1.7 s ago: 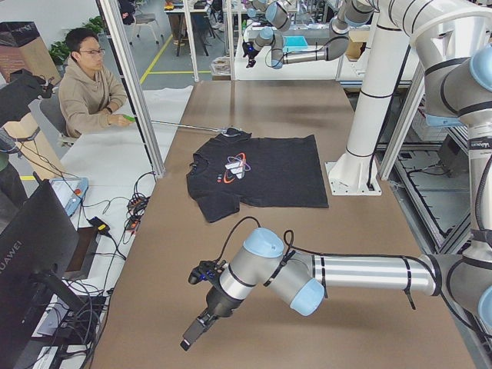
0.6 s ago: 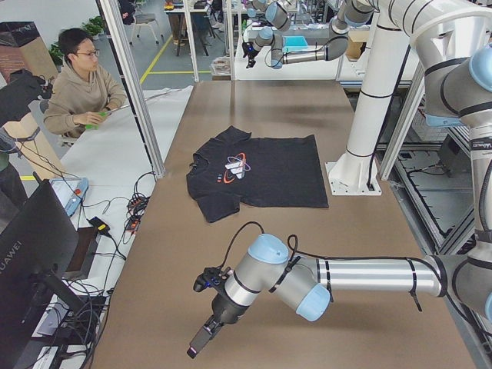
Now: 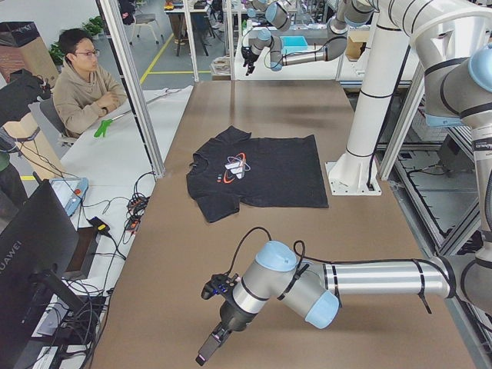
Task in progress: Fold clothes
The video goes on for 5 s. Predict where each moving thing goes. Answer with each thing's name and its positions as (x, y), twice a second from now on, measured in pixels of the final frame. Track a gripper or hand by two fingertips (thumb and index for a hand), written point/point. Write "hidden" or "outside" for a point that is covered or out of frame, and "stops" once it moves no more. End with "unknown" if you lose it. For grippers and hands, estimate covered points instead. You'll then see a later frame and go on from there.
left gripper: (200, 364)/(198, 360) (202, 365)/(200, 360) (204, 365)/(202, 361) (202, 364)/(200, 360) (201, 364)/(198, 359) (201, 363)/(199, 359) (202, 362)/(199, 358) (203, 360)/(200, 355) (204, 358)/(201, 353) (203, 351)/(201, 347) (206, 316)/(204, 312)
right gripper: (246, 75)/(249, 75) (242, 96)/(245, 95) (238, 116)/(240, 115) (235, 123)/(237, 122) (233, 127)/(235, 126) (232, 127)/(234, 127) (232, 129)/(233, 129) (230, 135)/(231, 135) (228, 140)/(229, 140) (228, 146)/(230, 146) (229, 147)/(231, 146)
hand on the left: (115, 95)/(118, 101) (113, 95)/(117, 101) (112, 96)/(115, 101) (107, 94)/(111, 98) (103, 93)/(106, 96) (100, 98)/(104, 100) (98, 100)/(102, 101) (98, 96)/(102, 98) (98, 93)/(102, 95) (102, 93)/(106, 95) (104, 93)/(108, 96)
hand on the right: (108, 102)/(104, 108) outside outside outside (110, 106)/(107, 111) (118, 100)/(120, 104) (125, 96)/(129, 99) (125, 95)/(129, 98) (125, 95)/(129, 98) outside outside

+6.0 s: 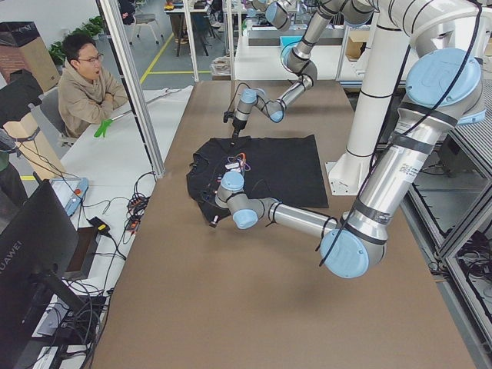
left gripper: (213, 227)/(211, 223) (212, 226)/(211, 222) (211, 224)/(210, 222) (211, 217)/(210, 215) (213, 202)/(212, 199) (220, 188)/(219, 186) (226, 175)/(226, 172) (236, 174)/(235, 171) (246, 181)/(246, 177) (257, 188)/(257, 183) (262, 190)/(262, 186)
right gripper: (231, 146)/(234, 145) (232, 146)/(234, 145) (233, 145)/(235, 145) (233, 145)/(235, 145) (233, 145)/(235, 145) (233, 145)/(235, 145) (233, 145)/(235, 145) (242, 144)/(244, 143) (256, 142)/(259, 141) (271, 139)/(273, 139) (283, 138)/(286, 137)

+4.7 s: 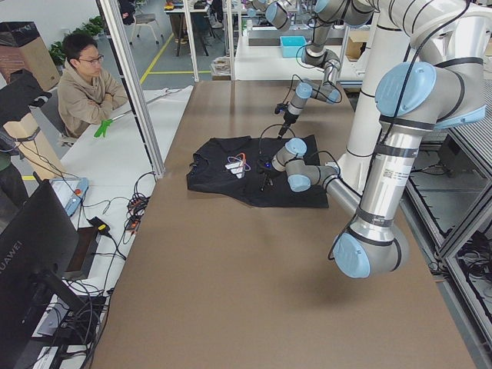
left gripper: (262, 191)/(262, 186) (263, 189)/(262, 185) (263, 188)/(263, 184) (264, 188)/(263, 184) (264, 188)/(263, 184) (264, 188)/(264, 184) (273, 190)/(272, 187) (294, 197)/(293, 193) (321, 203)/(319, 201) (326, 206)/(325, 204) (328, 204)/(327, 202)
right gripper: (278, 138)/(280, 138) (288, 137)/(291, 137) (299, 137)/(302, 136) (307, 136)/(310, 135) (309, 136)/(312, 135) (311, 136)/(314, 135) stops

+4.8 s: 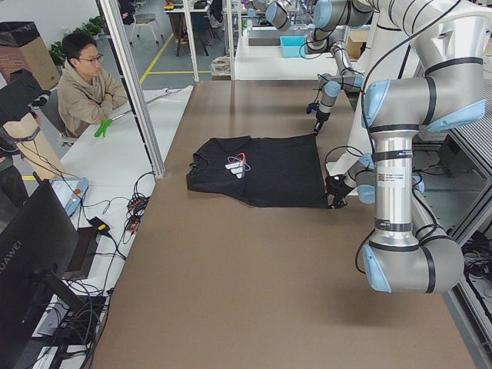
black printed T-shirt: (258, 171) (257, 169) (256, 168) (254, 167) (247, 167) (239, 167) (232, 167) (229, 168) (226, 170) (223, 171) (222, 172)
left gripper: (329, 208)/(328, 206) (326, 195)/(325, 193) (323, 182)/(322, 179) (316, 171)/(316, 169) (290, 174)/(290, 172) (264, 177)/(264, 175) (240, 180)/(239, 178) (226, 184)/(225, 182) (213, 188)/(212, 185) (201, 192)/(200, 190) (194, 199)/(193, 195)
right gripper: (314, 135)/(316, 135) (311, 132)/(312, 132) (307, 130)/(309, 130) (301, 128)/(303, 128) (280, 123)/(282, 123) (259, 118)/(261, 118) (239, 113)/(241, 113) (232, 119)/(233, 119) (225, 124)/(226, 124) (218, 127)/(220, 127) (216, 125)/(218, 127)

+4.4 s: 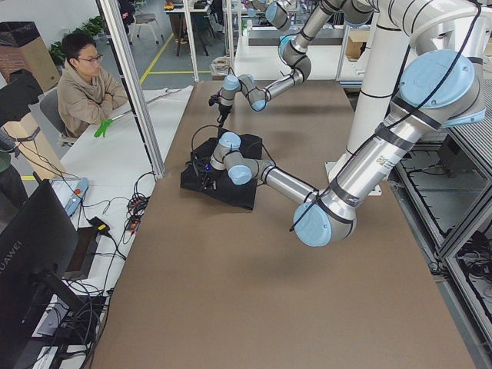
black printed T-shirt: (224, 171) (222, 172) (221, 173) (221, 173) (221, 173) (221, 173) (223, 173) (224, 172) (230, 171) (258, 164) (270, 163)
left gripper: (203, 191)/(202, 188) (196, 198)/(194, 194) (190, 204)/(188, 199) (191, 203)/(188, 199) (191, 202)/(188, 198) (192, 201)/(188, 197) (193, 197)/(189, 194) (194, 194)/(191, 191) (196, 191)/(192, 188) (199, 187)/(193, 186) (211, 184)/(205, 183)
right gripper: (219, 128)/(221, 128) (216, 125)/(218, 127) (214, 123)/(216, 126) (220, 127)/(223, 130) (236, 132)/(239, 135) (252, 136)/(255, 139) (256, 136)/(259, 138) (260, 136)/(263, 137) (271, 136)/(273, 137) (307, 135)/(309, 135) (306, 136)/(310, 137)

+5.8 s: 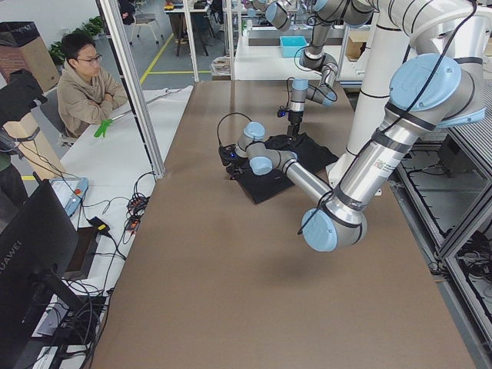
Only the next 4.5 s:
black printed T-shirt: (281, 165) (281, 165) (281, 165) (281, 165) (281, 165) (268, 168) (254, 172) (248, 173) (245, 174) (241, 175)
left gripper: (236, 179)/(230, 178) (251, 190)/(244, 189) (264, 201)/(257, 199) (265, 203)/(259, 201) (266, 205)/(261, 202) (236, 196)/(233, 194) (206, 187)/(204, 186) (190, 178)/(188, 177) (189, 178)/(187, 176) (193, 183)/(191, 179)
right gripper: (288, 139)/(295, 141) (272, 137)/(279, 139) (257, 135)/(263, 138) (255, 136)/(262, 137) (253, 136)/(260, 137) (254, 137)/(261, 137) (255, 138)/(262, 138) (258, 140)/(264, 140) (262, 145)/(267, 144) (268, 150)/(270, 150)

